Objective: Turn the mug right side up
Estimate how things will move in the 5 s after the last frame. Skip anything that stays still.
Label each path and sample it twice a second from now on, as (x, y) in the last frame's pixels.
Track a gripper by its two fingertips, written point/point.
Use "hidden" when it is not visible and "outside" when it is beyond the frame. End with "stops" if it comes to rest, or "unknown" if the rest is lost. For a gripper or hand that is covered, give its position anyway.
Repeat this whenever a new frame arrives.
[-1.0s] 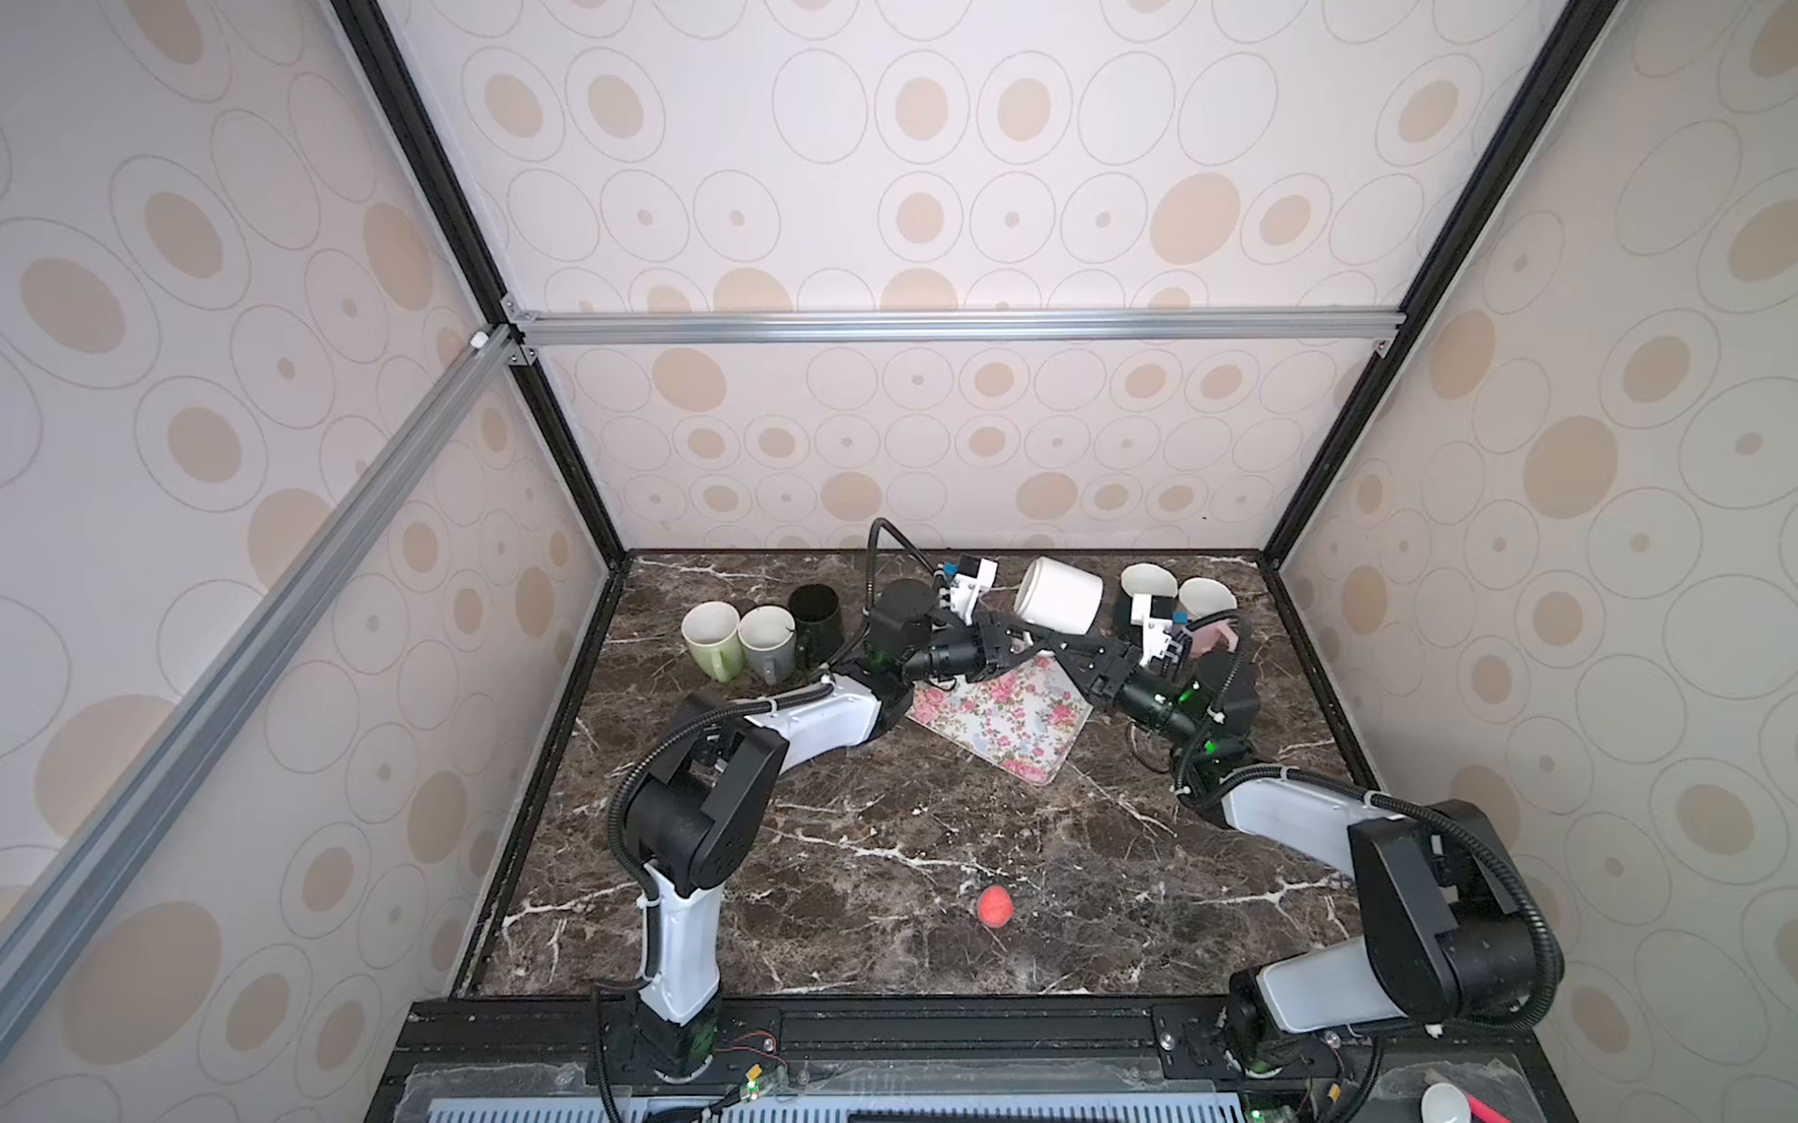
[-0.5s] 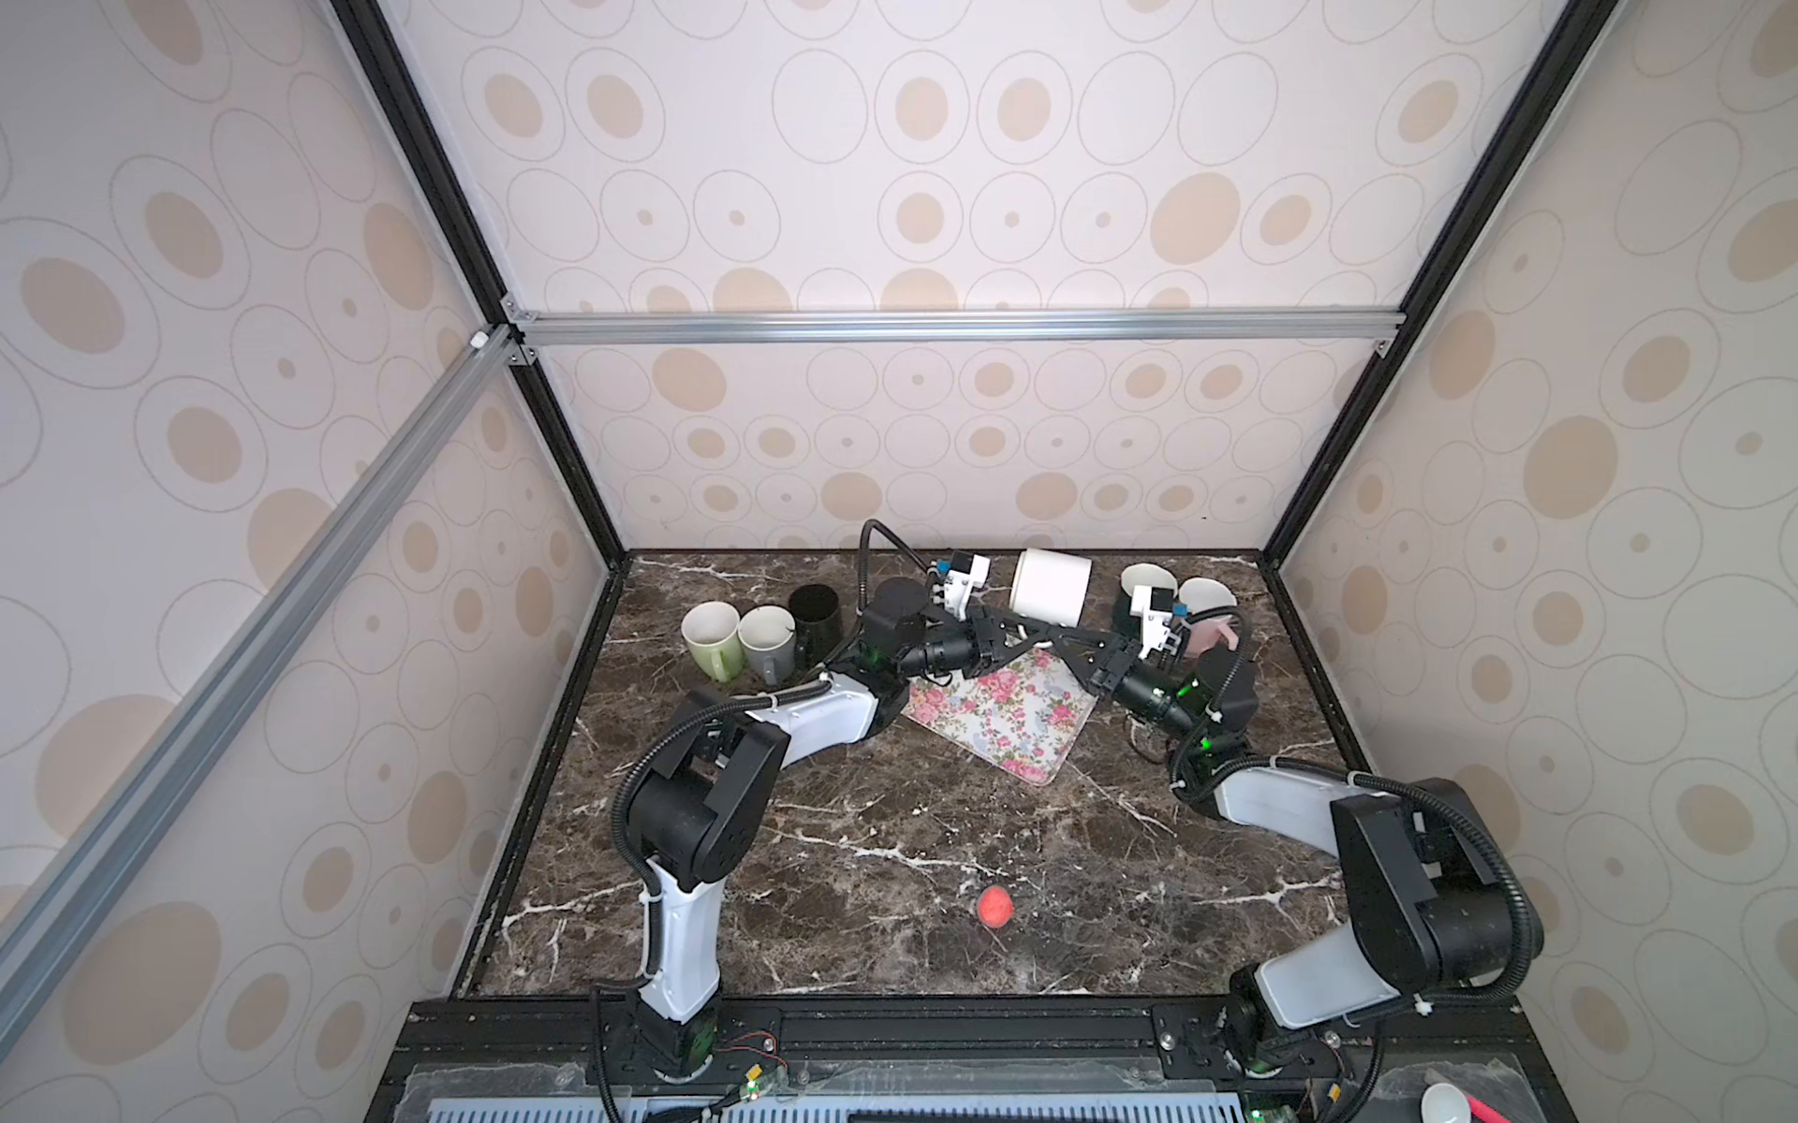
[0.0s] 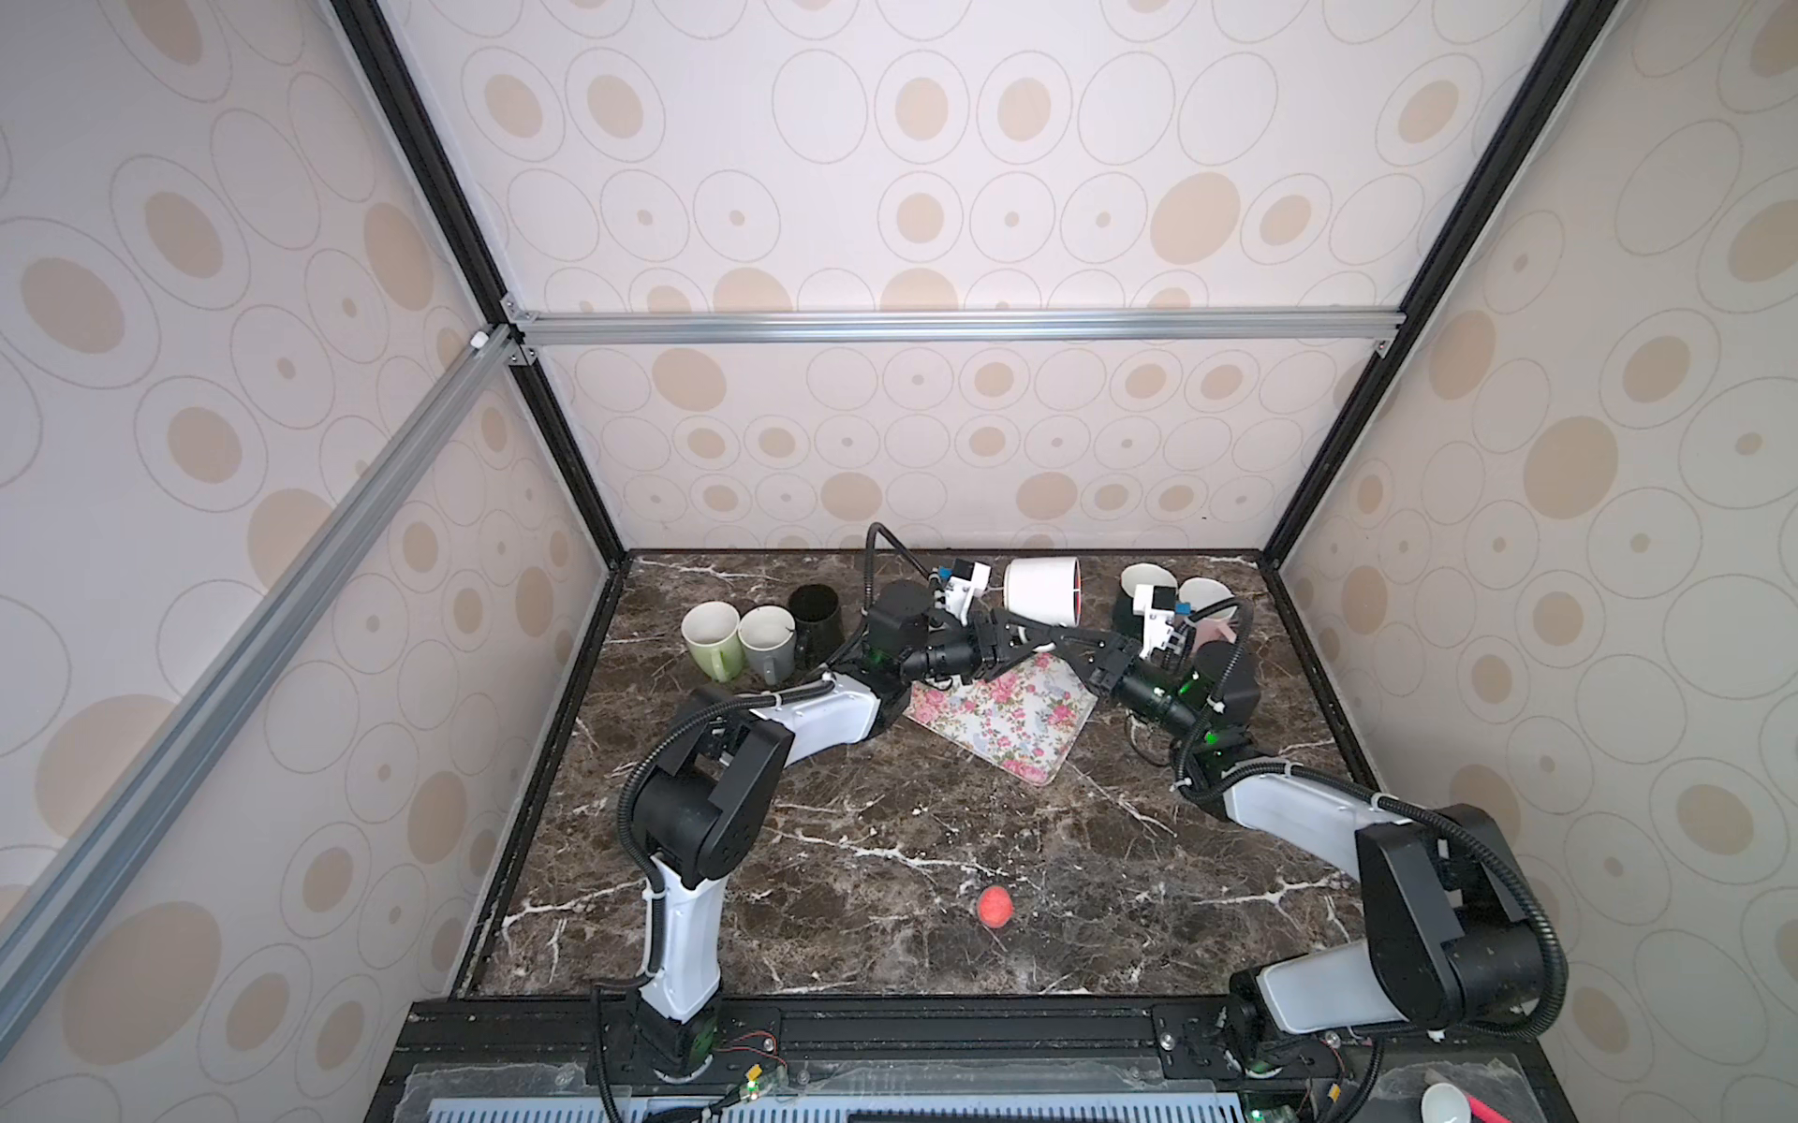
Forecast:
white mug with red interior: (1042, 592) (1036, 620) (1036, 643) (1049, 631) (1059, 620) (1068, 610) (1078, 599) stops
robot's left gripper: (1042, 647)/(1055, 633) (1016, 667)/(1047, 640) (992, 637)/(1030, 618) (983, 632)/(1024, 617) (965, 641)/(1009, 629) (948, 642)/(996, 632) (934, 642)/(985, 632) (920, 642)/(974, 634) (820, 645)/(890, 645) (693, 676)/(770, 666) (664, 696)/(738, 682)
robot's right gripper: (1051, 638)/(1052, 640) (1047, 642)/(1048, 644) (1042, 677)/(1045, 680) (1046, 659)/(1050, 662) (1065, 634)/(1072, 635) (1073, 634)/(1080, 635) (1080, 606)/(1087, 607) (1060, 599)/(1104, 603) (1085, 595)/(1146, 597) (1164, 651)/(1237, 664) (1185, 671)/(1258, 688)

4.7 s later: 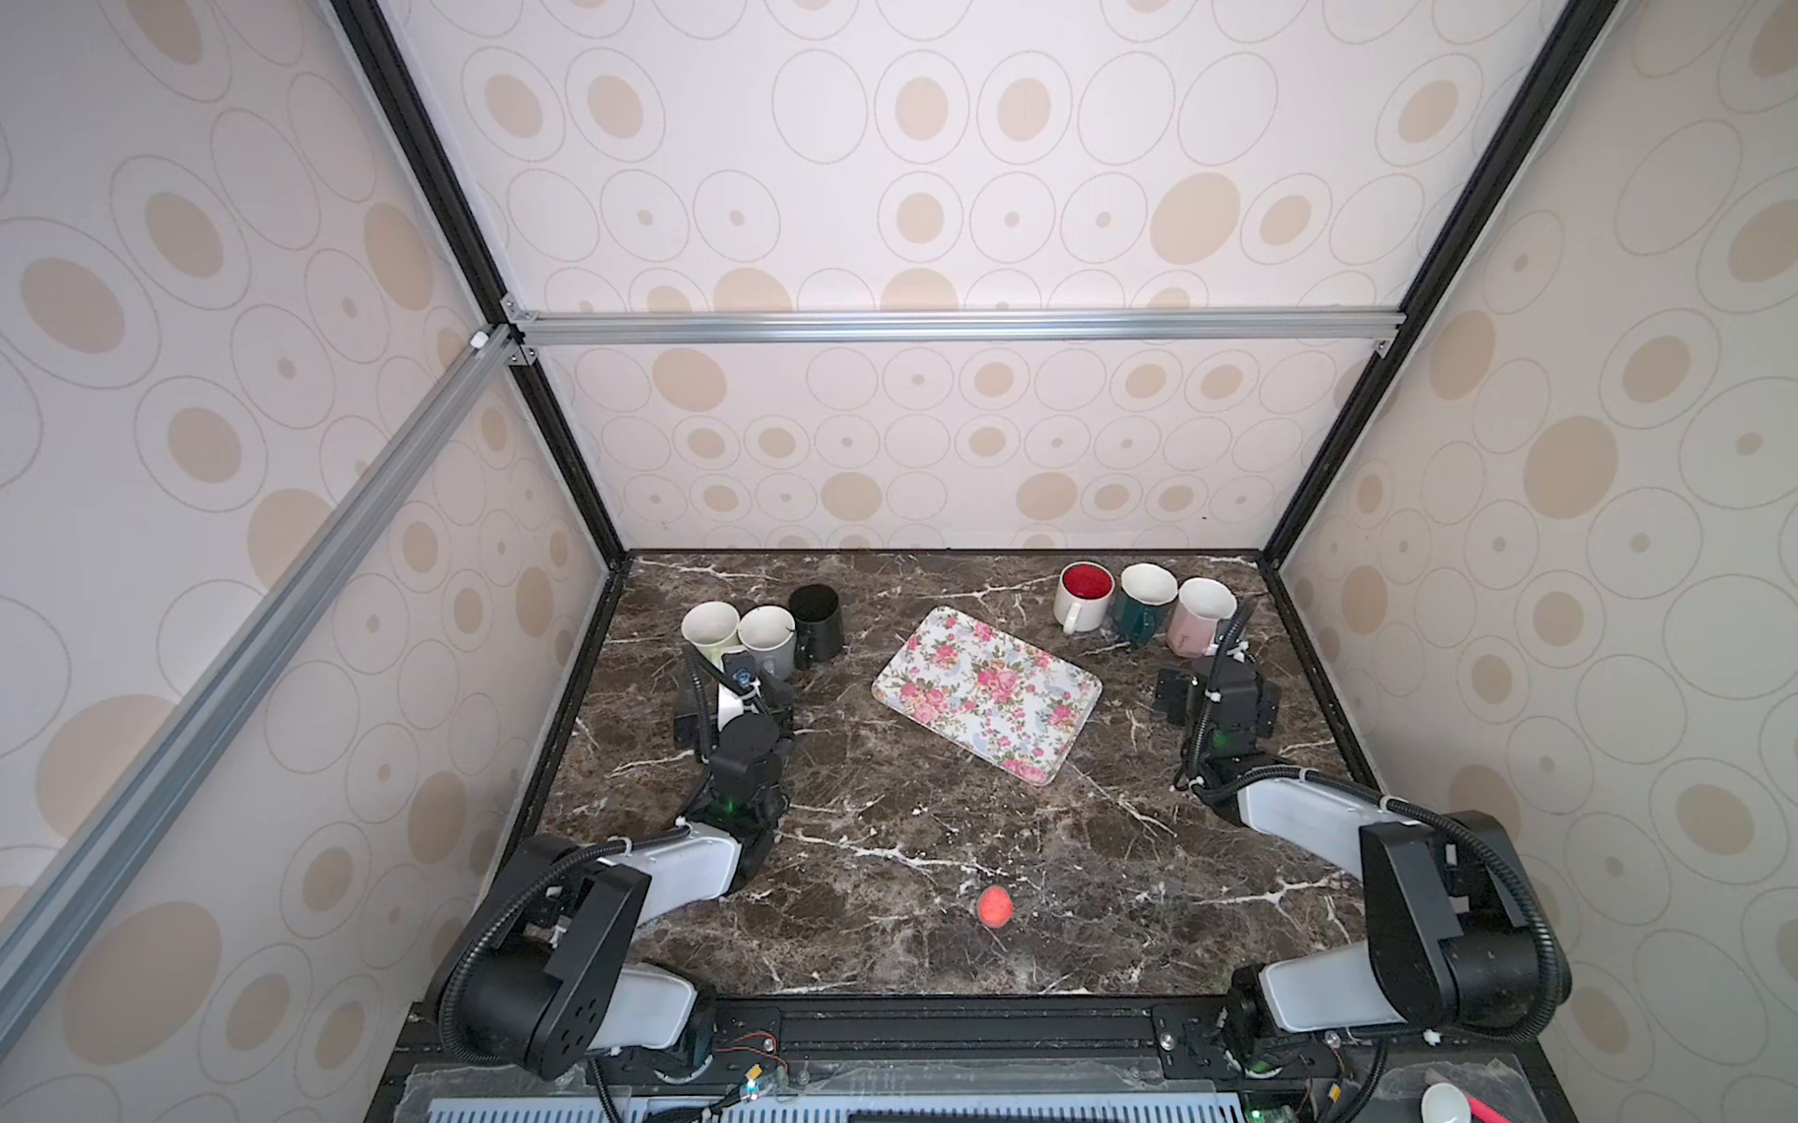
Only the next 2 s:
robot's left gripper: (682, 686)/(757, 673) (663, 702)/(736, 689) (663, 706)/(736, 692) (667, 715)/(743, 704) (670, 719)/(746, 713)
robot's right gripper: (1185, 663)/(1259, 680) (1177, 685)/(1249, 700) (1176, 686)/(1247, 702) (1162, 703)/(1232, 713) (1160, 697)/(1230, 707)

